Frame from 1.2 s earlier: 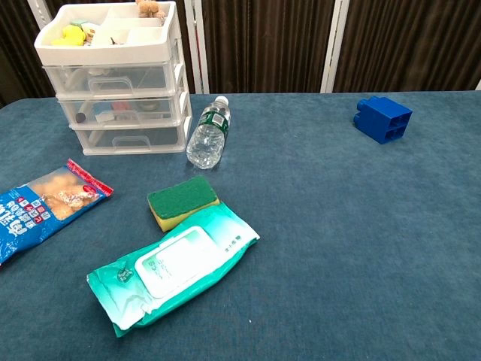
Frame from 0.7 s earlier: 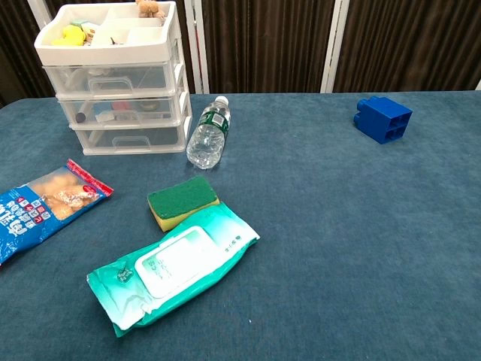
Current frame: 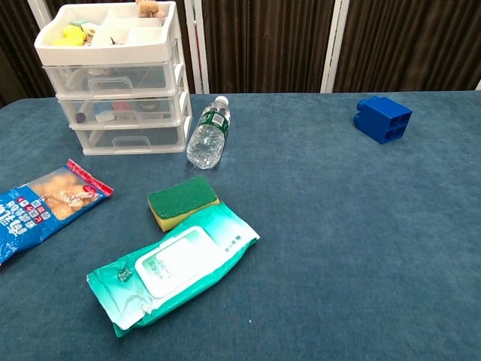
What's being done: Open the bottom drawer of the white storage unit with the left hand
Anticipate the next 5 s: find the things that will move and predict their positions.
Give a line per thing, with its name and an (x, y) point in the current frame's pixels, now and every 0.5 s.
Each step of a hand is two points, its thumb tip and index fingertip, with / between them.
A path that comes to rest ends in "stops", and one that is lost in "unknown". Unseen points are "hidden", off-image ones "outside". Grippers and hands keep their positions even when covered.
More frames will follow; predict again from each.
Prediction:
left hand: outside (48, 113)/(66, 93) (100, 127)/(109, 112) (114, 127)/(119, 117) (124, 130)/(127, 120) (132, 130)/(134, 121) (135, 125)/(141, 120) (135, 129)/(145, 125) (128, 135)/(143, 131) (115, 131)/(133, 124) (101, 110)/(122, 104)

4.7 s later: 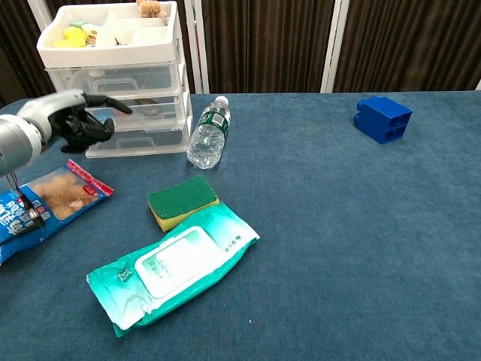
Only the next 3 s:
clear plastic drawer with binder clips: (124, 112) (124, 112) (124, 113) (120, 124) (117, 134) stops
left hand: (109, 121)/(132, 112) (95, 103)/(116, 99) (96, 113)/(115, 117) (97, 119)/(116, 131) (91, 129)/(112, 142) (95, 139)/(110, 120) (57, 158)/(67, 74)

